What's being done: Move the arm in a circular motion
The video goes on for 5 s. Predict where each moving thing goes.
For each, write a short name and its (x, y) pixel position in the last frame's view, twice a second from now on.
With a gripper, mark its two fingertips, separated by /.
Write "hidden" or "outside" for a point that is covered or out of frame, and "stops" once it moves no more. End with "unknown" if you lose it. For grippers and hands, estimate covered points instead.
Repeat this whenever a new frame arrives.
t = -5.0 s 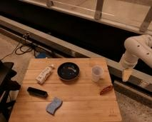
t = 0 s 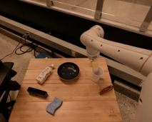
robot's right gripper: (96, 71)/(91, 57) (93, 68)/(88, 55) (92, 67)/(87, 54) (93, 67)/(87, 54) (93, 67)/(88, 53) (92, 60)/(89, 53) (93, 50)/(93, 49) (93, 54)/(93, 52) (93, 59)/(93, 58) (90, 60)/(90, 59) (88, 63)/(88, 62)

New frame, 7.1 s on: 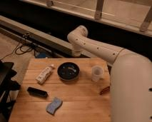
robot's right gripper: (78, 56)/(78, 55) (92, 56)/(92, 54) (105, 58)/(105, 57) (101, 60)/(101, 59) (95, 61)/(95, 59) (92, 61)/(92, 60) (91, 64)/(90, 60) (78, 59)/(78, 58) (71, 53)/(71, 52) (75, 53)/(75, 48) (78, 56)/(78, 51)

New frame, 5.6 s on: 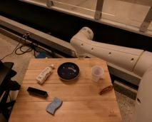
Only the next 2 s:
robot's right gripper: (81, 60)/(81, 57) (81, 56)/(81, 55) (91, 57)/(91, 56) (102, 61)/(102, 61) (96, 62)/(96, 61)

